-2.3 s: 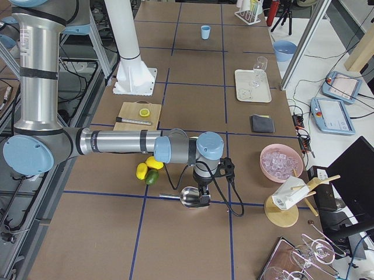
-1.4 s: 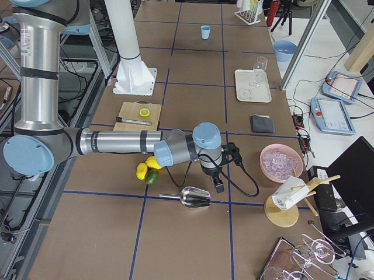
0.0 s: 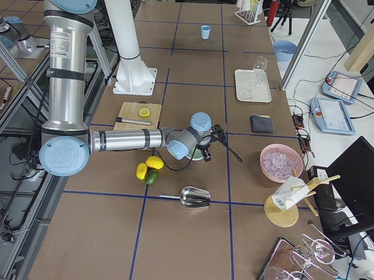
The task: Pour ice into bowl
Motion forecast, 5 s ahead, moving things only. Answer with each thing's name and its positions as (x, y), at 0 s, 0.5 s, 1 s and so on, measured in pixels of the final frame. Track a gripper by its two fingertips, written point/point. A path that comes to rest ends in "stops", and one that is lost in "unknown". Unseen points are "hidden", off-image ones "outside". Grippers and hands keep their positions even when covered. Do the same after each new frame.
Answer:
pale green bowl: (195, 152) (195, 151) (199, 138) (207, 108) (207, 87) (208, 67) (206, 63) stops
robot's right gripper: (201, 147)/(206, 159) (200, 154)/(204, 162) (203, 152)/(203, 152) (208, 112)/(208, 113) (209, 83)/(209, 83) (208, 71)/(208, 72) (205, 70)/(205, 70) (208, 64)/(207, 70) (222, 67)/(224, 77) (237, 94)/(244, 106) (233, 135)/(244, 150)

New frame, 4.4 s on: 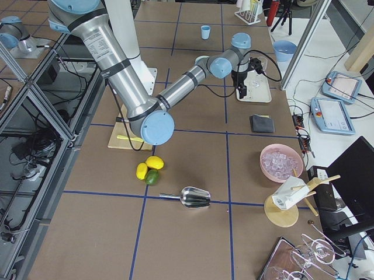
robot's left gripper: outside outside outside/(222, 2) (218, 10)/(215, 15) (208, 17)/(206, 22) (201, 24)/(200, 29) (200, 27)/(199, 33) (202, 31)/(201, 37) (204, 29)/(204, 35) (207, 29)/(207, 35) (209, 32)/(210, 38)
robot's right gripper: (235, 85)/(240, 96) (237, 125)/(247, 139) (217, 155)/(225, 172) (206, 159)/(213, 177) (206, 159)/(213, 177) (206, 159)/(213, 177) stops

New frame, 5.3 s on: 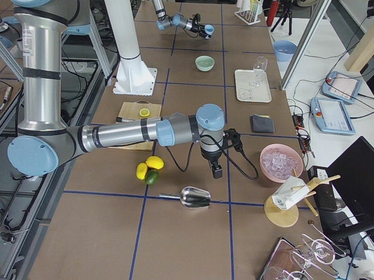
light blue cup: (208, 31) (210, 28) (211, 26) (212, 29) (213, 32) (214, 35) (210, 42) (208, 46) (207, 48) stops
robot's left gripper: (210, 33)/(210, 38) (211, 33)/(211, 37) (214, 29)/(213, 34) (216, 33)/(213, 39) (218, 36)/(215, 43) (219, 37)/(216, 45) (216, 42)/(212, 50) (214, 45)/(211, 52) (212, 46)/(209, 53) stops
robot's right gripper: (209, 158)/(216, 176) (209, 157)/(216, 176) (209, 158)/(216, 176) (207, 160)/(213, 179) (205, 165)/(210, 185) (203, 167)/(208, 187) stops

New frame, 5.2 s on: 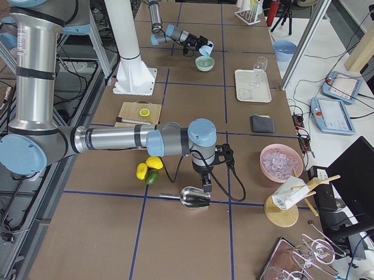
light blue cup: (206, 49) (206, 46) (205, 44) (205, 41) (205, 40) (205, 39) (208, 32) (213, 25) (213, 24) (214, 22) (212, 25)
robot's left gripper: (212, 48)/(210, 53) (212, 48)/(210, 53) (213, 43)/(210, 50) (211, 40)/(207, 50) (208, 42)/(204, 48) (209, 42)/(206, 46) (213, 35)/(211, 39) (216, 27)/(215, 30) (217, 25)/(216, 29) (217, 24)/(217, 28) (214, 27)/(215, 31)

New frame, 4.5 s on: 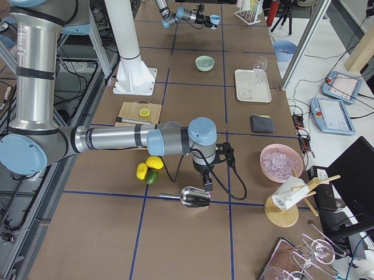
light blue cup: (214, 22) (211, 26) (208, 29) (207, 31) stops
robot's left gripper: (217, 24)/(217, 28) (214, 27)/(215, 31) (211, 32)/(211, 35) (209, 33)/(209, 37) (208, 32)/(208, 37) (208, 27)/(208, 32) (209, 23)/(208, 29) (216, 13)/(213, 20) outside/(219, 4) outside outside
robot's right gripper: (203, 168)/(207, 188) (202, 169)/(207, 188) (202, 169)/(207, 189) (202, 169)/(207, 189) (202, 169)/(207, 189) (203, 169)/(207, 189) (203, 168)/(208, 188) (203, 167)/(208, 187) (205, 165)/(210, 184) (208, 153)/(214, 172) (212, 132)/(220, 149)

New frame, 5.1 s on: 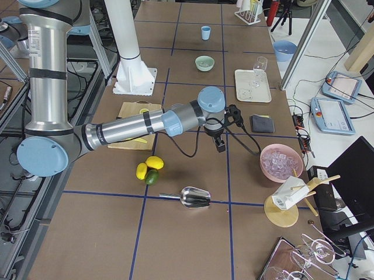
pale green bowl: (205, 63) (205, 63) (205, 63) (205, 63) (205, 63) (205, 63) (206, 64) (214, 70) (216, 83) (208, 112) (200, 141)
robot's right gripper: (213, 128)/(221, 145) (218, 95)/(224, 110) (210, 72)/(212, 84) (208, 64)/(209, 72) (208, 63)/(209, 71) (205, 68)/(205, 71) (206, 68)/(206, 68) (214, 68)/(214, 69) (219, 89)/(219, 89) (213, 125)/(213, 126) (205, 149)/(205, 150)

